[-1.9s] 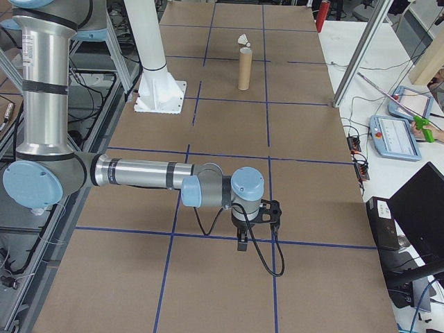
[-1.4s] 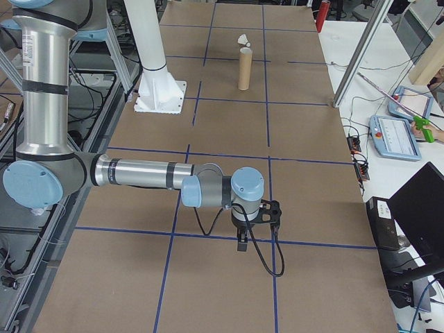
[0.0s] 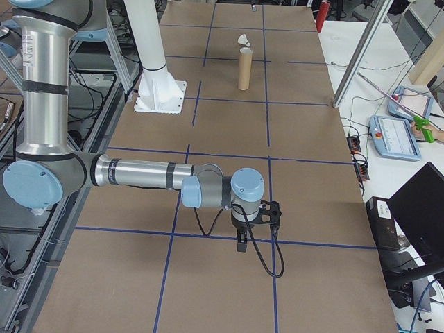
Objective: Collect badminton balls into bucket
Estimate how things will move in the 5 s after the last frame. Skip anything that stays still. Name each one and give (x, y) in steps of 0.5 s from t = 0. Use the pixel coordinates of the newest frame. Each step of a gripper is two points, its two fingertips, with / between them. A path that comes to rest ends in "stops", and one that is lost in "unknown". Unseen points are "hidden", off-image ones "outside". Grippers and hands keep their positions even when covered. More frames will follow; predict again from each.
white shuttlecock: (243, 40) (243, 40) (243, 40) (243, 40) (243, 40) (244, 40) (244, 37) (243, 32) (241, 20) (240, 11) (240, 7)
right gripper: (253, 10)/(255, 10) (249, 16)/(253, 15) (245, 21)/(250, 19) (244, 27)/(249, 26) (243, 34)/(249, 33) (243, 38)/(249, 37) (243, 36)/(247, 35) (242, 30)/(244, 30) (240, 19)/(243, 19) (240, 9)/(242, 9) (240, 5)/(243, 5)

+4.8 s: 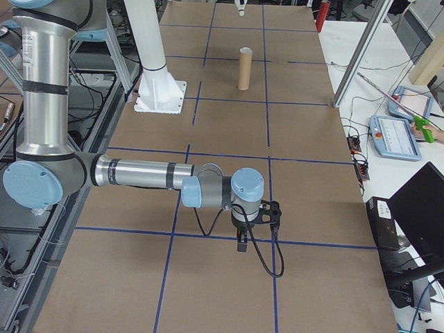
white shuttlecock: (240, 6) (241, 7) (242, 8) (241, 15) (241, 24) (241, 31) (244, 36) (247, 40) (248, 43) (247, 47) (246, 50)
right gripper: (240, 4)/(242, 4) (241, 5)/(243, 5) (241, 7)/(244, 7) (241, 14)/(243, 14) (240, 23)/(242, 25) (240, 31)/(242, 33) (243, 35)/(245, 37) (246, 39)/(248, 42) (246, 40)/(249, 43) (243, 39)/(247, 43) (240, 38)/(244, 42)

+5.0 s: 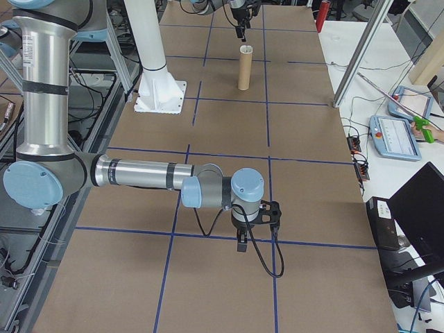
right gripper: (239, 38)/(244, 42) (248, 29)/(252, 32) (258, 19)/(260, 22) (266, 11)/(267, 13) outside outside outside outside outside outside outside

